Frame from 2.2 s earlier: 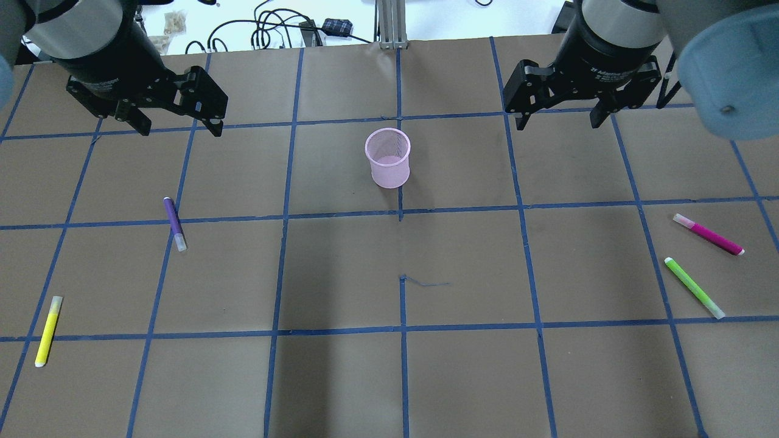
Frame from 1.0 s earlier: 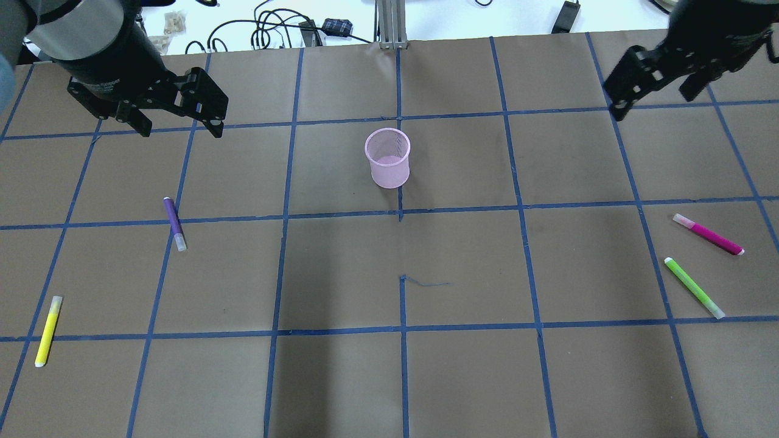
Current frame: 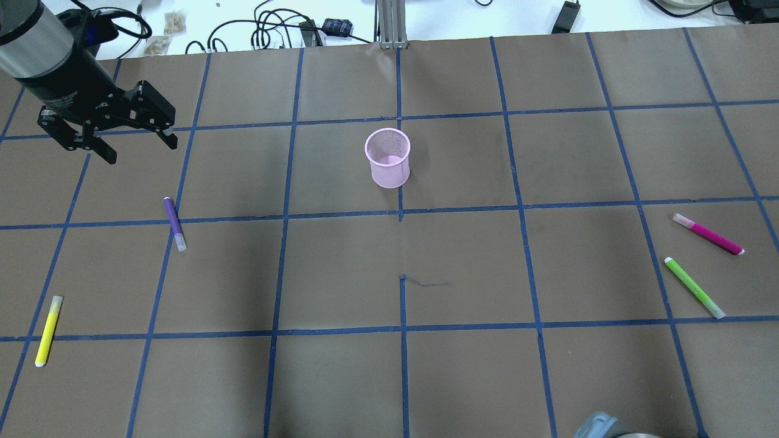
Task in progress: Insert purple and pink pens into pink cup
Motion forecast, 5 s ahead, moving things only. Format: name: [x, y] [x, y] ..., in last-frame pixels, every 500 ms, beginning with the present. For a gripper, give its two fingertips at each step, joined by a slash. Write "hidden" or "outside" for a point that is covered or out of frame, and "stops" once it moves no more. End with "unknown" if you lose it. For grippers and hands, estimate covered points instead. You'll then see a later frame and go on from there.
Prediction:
purple pen: [174, 224] [174, 224] [174, 224] [174, 224] [174, 224] [174, 224] [174, 224] [176, 223] [180, 221] [185, 215] [190, 208]
pink pen: [708, 234] [708, 234] [708, 234] [708, 234] [708, 234] [708, 234] [708, 234] [713, 227] [719, 217] [648, 192] [576, 166]
robot's left gripper: [124, 162]/[175, 148] [131, 184]/[174, 167] [135, 206]/[173, 186] [143, 220]/[178, 197] [152, 220]/[184, 198] [162, 218]/[182, 204] [164, 217]/[181, 205] [167, 214]/[179, 205] [170, 209]/[177, 205] [173, 201]/[179, 197] [180, 195]/[187, 191]
robot's right gripper: outside [771, 209]/[777, 173] [741, 229]/[750, 193] [728, 251]/[736, 218] [717, 255]/[723, 230] [718, 251]/[722, 234] [716, 250]/[719, 237] [719, 246]/[721, 237] [740, 220]/[742, 213] [711, 175]/[715, 168] [603, 155]/[608, 149]

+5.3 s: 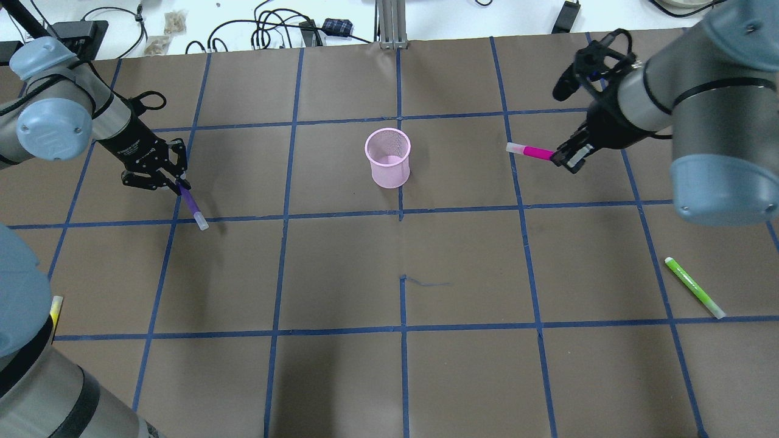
purple pen: [192, 204] [190, 202] [190, 202] [190, 202] [191, 200] [193, 198] [202, 189] [273, 149] [328, 130] [360, 125] [372, 125]
pink pen: [539, 153] [474, 163] [417, 145] [397, 146] [391, 150] stops
robot's left gripper: [181, 192]/[188, 188] [180, 189]/[186, 184] [180, 188]/[186, 184] [180, 188]/[186, 184] [179, 188]/[186, 184] [183, 184]/[190, 180] [197, 170]/[205, 166] [258, 129]/[266, 126] [318, 104]/[327, 103] [360, 97]/[368, 97] [373, 85]/[382, 86]
robot's right gripper: [548, 165]/[553, 158] [478, 174]/[484, 167] [425, 148]/[430, 141] [401, 155]/[405, 149] [402, 155]/[407, 148] [400, 157]/[421, 130] [465, 111]/[508, 77] [532, 126]/[596, 109] [544, 141]/[612, 129] stops

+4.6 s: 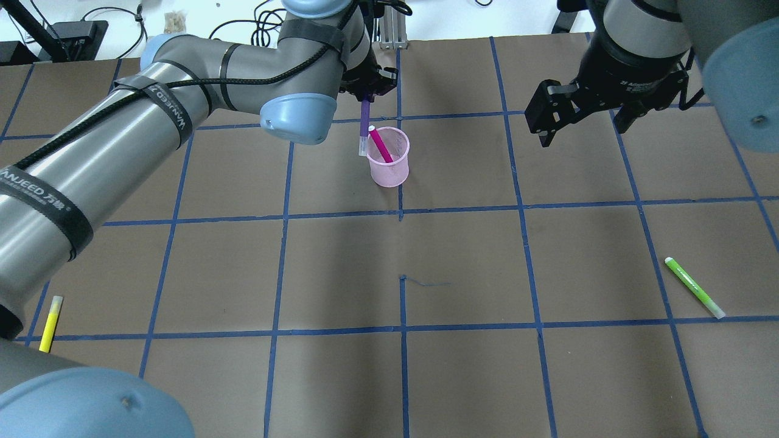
purple pen: [364, 124] [373, 126] [382, 127] [386, 129] [386, 133] [388, 141] [394, 150] stops
robot's left gripper: [362, 96]/[371, 97] [375, 84]/[384, 85] [387, 92]/[395, 94] [387, 101]/[396, 102] [388, 99]/[396, 101] [388, 106]/[396, 108] [384, 107]/[393, 110] [366, 102]/[400, 111] [328, 105]/[374, 117] [240, 117]/[292, 119] [191, 123]/[251, 120]

